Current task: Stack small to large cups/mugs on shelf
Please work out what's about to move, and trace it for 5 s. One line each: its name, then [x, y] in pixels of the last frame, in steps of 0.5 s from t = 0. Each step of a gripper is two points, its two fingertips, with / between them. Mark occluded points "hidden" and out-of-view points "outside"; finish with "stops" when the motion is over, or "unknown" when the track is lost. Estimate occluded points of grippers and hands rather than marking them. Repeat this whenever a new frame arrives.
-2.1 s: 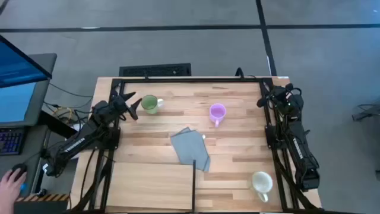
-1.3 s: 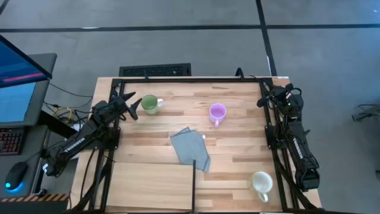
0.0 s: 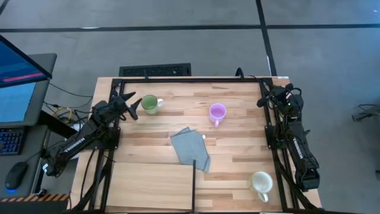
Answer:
robot's right gripper: [261, 84]/[266, 82] [261, 84]/[266, 82] [261, 84]/[266, 82] [261, 84]/[266, 82] [261, 84]/[266, 82] [266, 82]/[271, 80] [266, 82]/[271, 80] [266, 81]/[271, 80] [266, 81]/[271, 80] [268, 75]/[272, 72] [267, 87]/[269, 82]

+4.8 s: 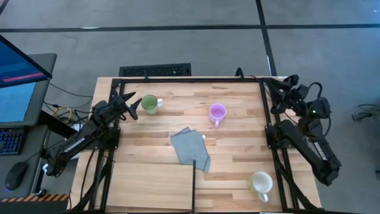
robot's left gripper: [136, 93]/[142, 99] [132, 87]/[137, 94] [129, 89]/[133, 97] [132, 92]/[136, 100] [132, 92]/[136, 100] [128, 89]/[134, 94] [130, 93]/[136, 98] stops
robot's right gripper: [268, 83]/[270, 78] [265, 90]/[266, 85] [258, 90]/[260, 86] [246, 95]/[247, 93] [237, 105]/[238, 103] [236, 129]/[239, 128] [231, 132]/[235, 131] [232, 130]/[235, 128] [231, 127]/[234, 126] [228, 124]/[231, 122] [225, 123]/[233, 119]

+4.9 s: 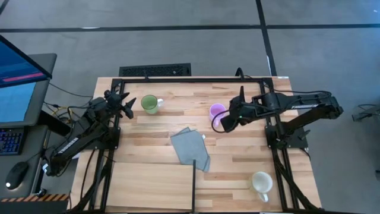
robot's right gripper: [226, 122]/[232, 119] [223, 124]/[230, 117] [222, 117]/[228, 110] [220, 109]/[225, 100] [220, 106]/[224, 98] [218, 107]/[222, 100] [218, 107]/[222, 100] [217, 107]/[221, 100] [216, 109]/[221, 101] [218, 110]/[222, 102] [219, 109]/[221, 105]

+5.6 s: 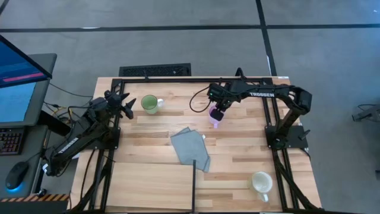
purple mug: [216, 115] [212, 113] [195, 112] [182, 119] [174, 126] [168, 131] [163, 137] stops
robot's right gripper: [219, 107]/[219, 107] [215, 105]/[215, 105] [200, 104]/[200, 104] [190, 111]/[190, 111] [173, 117]/[173, 117] [165, 126]/[165, 126] [167, 128]/[167, 128] [166, 129]/[167, 127] stops

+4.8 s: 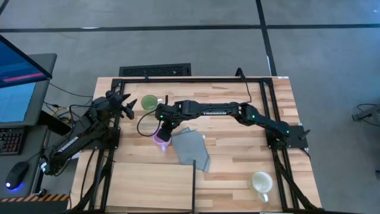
robot's left gripper: [131, 94]/[137, 99] [131, 94]/[137, 99] [133, 92]/[138, 96] [137, 94]/[141, 100] [137, 94]/[141, 100] [137, 94]/[141, 99] [136, 93]/[140, 99] [135, 92]/[140, 98] [135, 92]/[140, 98] [140, 97]/[142, 103] [149, 108]/[149, 116]
robot's right gripper: [164, 129]/[165, 127] [162, 132]/[166, 126] [172, 123]/[174, 113] [187, 103]/[189, 91] [190, 76]/[193, 65] [212, 84]/[216, 74] [230, 97]/[234, 88] [238, 103]/[242, 95] [241, 105]/[246, 97] stops

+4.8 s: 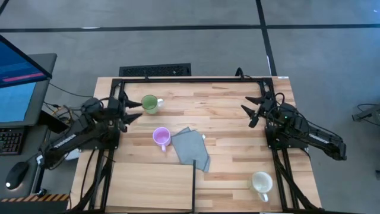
robot's left gripper: [143, 105]/[143, 113] [157, 114]/[158, 122] [160, 122]/[161, 131] [160, 123]/[161, 132] [160, 123]/[161, 131] [159, 123]/[162, 131] [159, 126]/[162, 133] [159, 126]/[161, 134] [159, 130]/[161, 137] stops

